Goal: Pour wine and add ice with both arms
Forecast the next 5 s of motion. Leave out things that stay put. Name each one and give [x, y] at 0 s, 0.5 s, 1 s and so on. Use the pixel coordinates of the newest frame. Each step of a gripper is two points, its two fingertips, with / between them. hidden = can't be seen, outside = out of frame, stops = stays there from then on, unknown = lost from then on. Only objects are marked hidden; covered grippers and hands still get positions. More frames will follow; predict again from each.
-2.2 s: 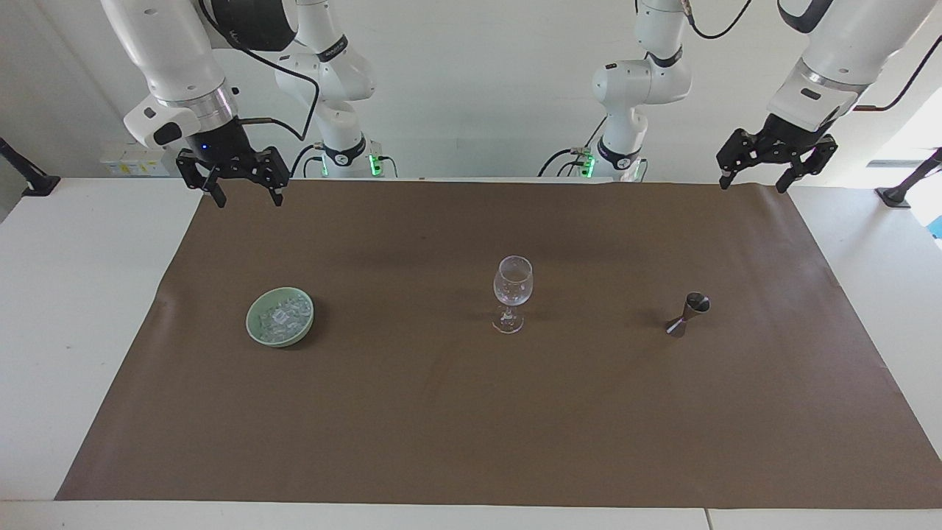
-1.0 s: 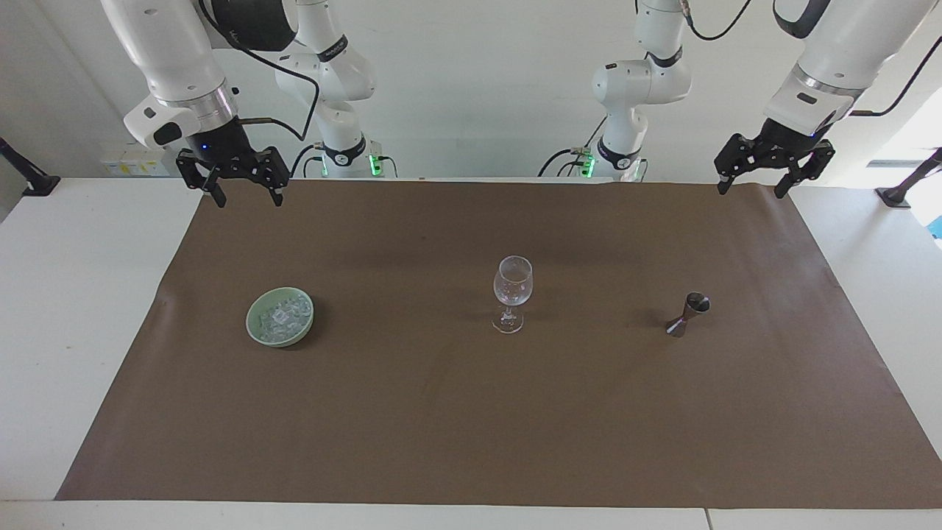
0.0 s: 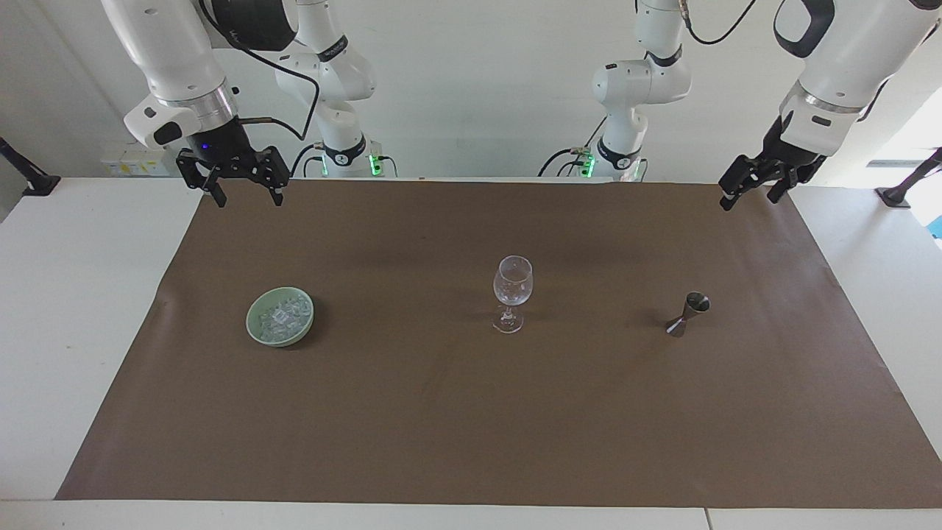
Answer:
robot's left gripper: [728, 206]/[771, 199] [734, 212]/[759, 193] [736, 223]/[742, 197] [746, 247]/[732, 215] [739, 265]/[715, 233] [747, 275]/[714, 244] [736, 284]/[700, 255] [718, 299]/[684, 272] [712, 311]/[677, 284] [697, 324]/[661, 298] [698, 328]/[661, 304]

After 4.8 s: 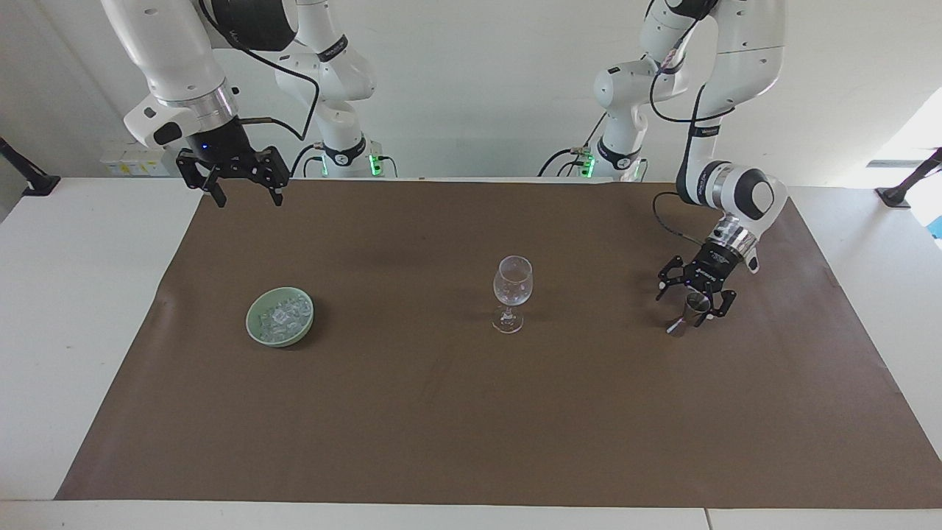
metal jigger: [687, 314] [687, 314] [687, 314] [687, 314] [687, 314] [688, 314] [694, 316] [699, 319] [678, 312] [653, 307] [617, 299]
robot's left gripper: [697, 327]/[660, 303] [702, 329]/[665, 307] [698, 331]/[667, 313] [697, 330]/[670, 315] [693, 330]/[674, 319] [689, 328]/[679, 323] [696, 331]/[687, 326] [702, 335]/[691, 330] [691, 328]/[681, 322] [660, 324]/[649, 318] [620, 317]/[610, 311]

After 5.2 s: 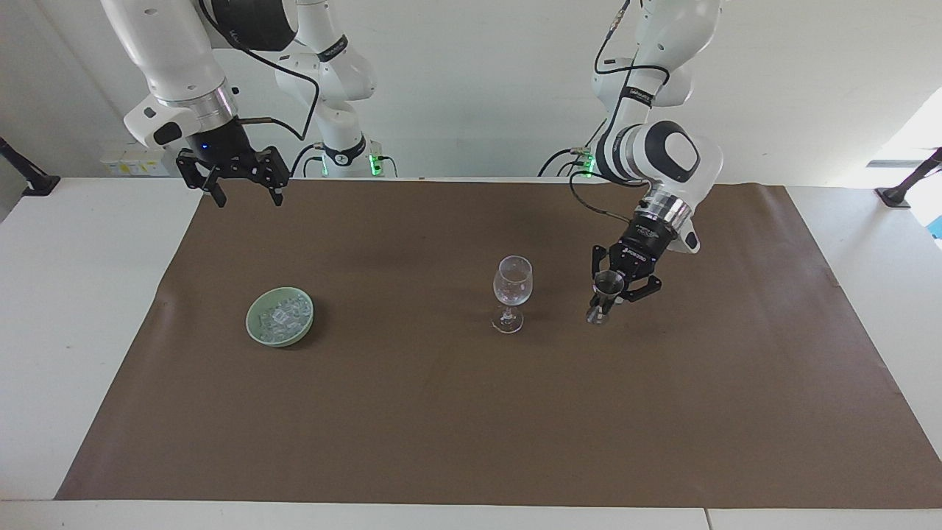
metal jigger: [603, 296] [565, 289] [553, 289] [547, 288] [542, 287] stops
robot's left gripper: [607, 314]/[597, 308] [567, 307]/[558, 301] [554, 306]/[545, 300] [547, 304]/[539, 298] [542, 301]/[534, 296] [538, 300]/[531, 295] stops

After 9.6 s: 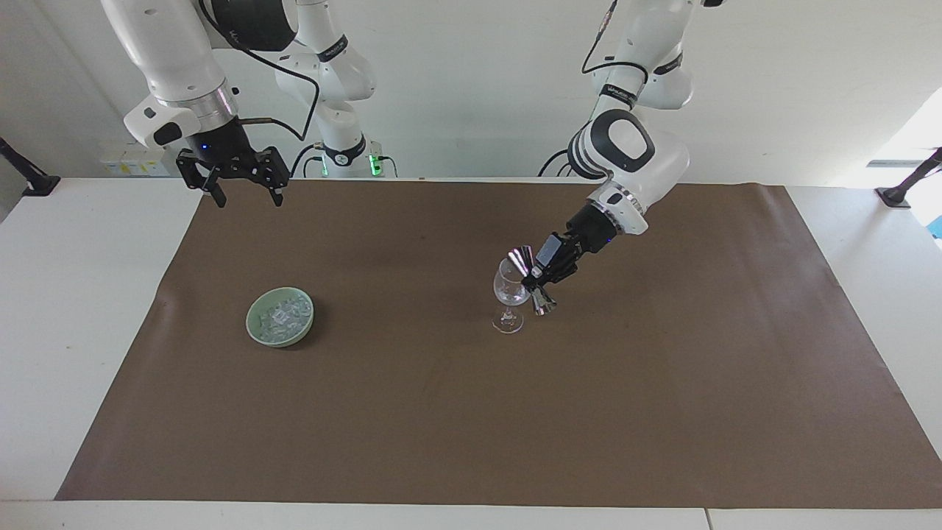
metal jigger: [531, 280] [530, 280] [529, 279] [532, 281] [544, 285] [562, 289] [592, 296] [626, 303] [662, 309] [687, 310] [687, 308]
robot's left gripper: [527, 289]/[529, 292] [526, 288]/[529, 292] [524, 288]/[526, 292] [526, 288]/[528, 293] [539, 294]/[540, 297] [559, 300]/[554, 299] [597, 313]/[588, 308] [629, 320]/[618, 314] [666, 326]/[655, 321] [688, 325]/[678, 319] [689, 325]/[680, 318]
robot's right gripper: [224, 203]/[277, 202] [223, 203]/[276, 202] [220, 203]/[272, 202] [219, 201]/[271, 201] [219, 200]/[271, 200] [217, 203]/[269, 204] [221, 223]/[271, 224] [226, 244]/[275, 245] [231, 269]/[277, 272] [244, 295]/[285, 299] [260, 311]/[295, 315]

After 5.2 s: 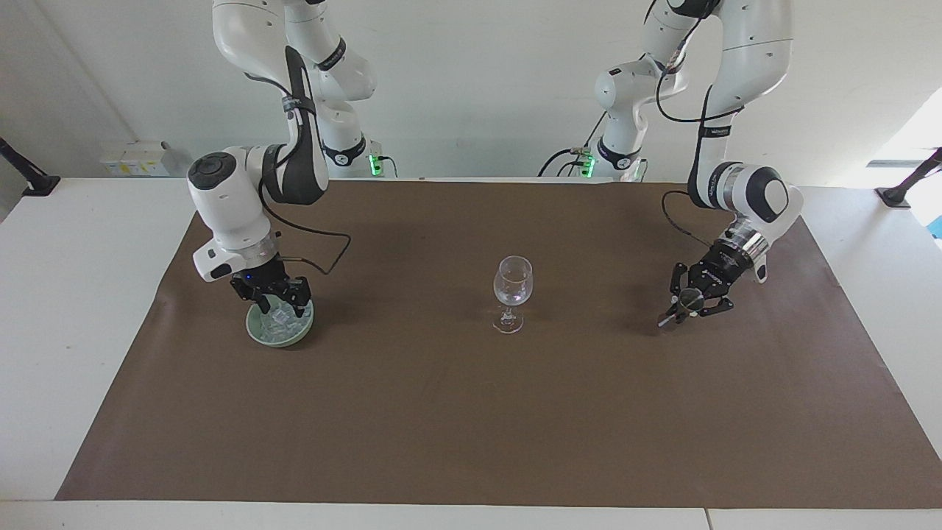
clear ice cube: [281, 318] [281, 318] [281, 318] [281, 318] [283, 319] [304, 309] [347, 278] [423, 254] [477, 244] [502, 248] [511, 252]
robot's left gripper: [680, 323]/[672, 317] [682, 320]/[674, 313] [677, 316]/[669, 309] [675, 316]/[667, 309] [674, 317]/[666, 311] [673, 318]/[666, 311] [677, 320]/[663, 308] [696, 326]/[662, 298] [706, 320]/[679, 293] [726, 314]/[708, 289] [755, 307]/[747, 285]
robot's right gripper: [267, 311]/[299, 314] [267, 310]/[296, 313] [265, 311]/[292, 314] [270, 313]/[290, 316] [276, 317]/[285, 318] [294, 316]/[304, 316] [341, 274]/[352, 275] [410, 252]/[421, 251] [479, 234]/[490, 232] [496, 252]/[507, 251] [506, 251]/[516, 250]

